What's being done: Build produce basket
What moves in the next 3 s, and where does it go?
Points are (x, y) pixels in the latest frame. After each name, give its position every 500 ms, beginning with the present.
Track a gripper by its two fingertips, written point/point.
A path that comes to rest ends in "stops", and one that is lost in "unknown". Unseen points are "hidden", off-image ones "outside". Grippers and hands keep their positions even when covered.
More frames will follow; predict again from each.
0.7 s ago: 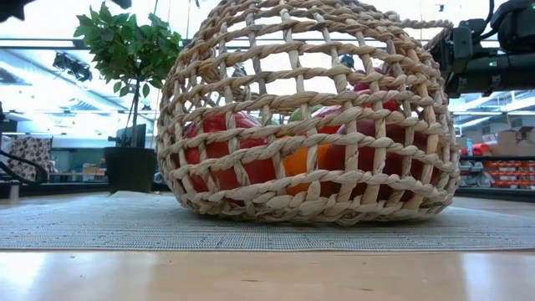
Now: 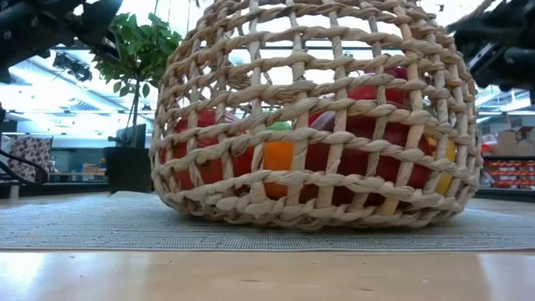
robot's right gripper: (443, 33)/(408, 80) (480, 5)/(426, 51) (423, 35)/(404, 70) stops

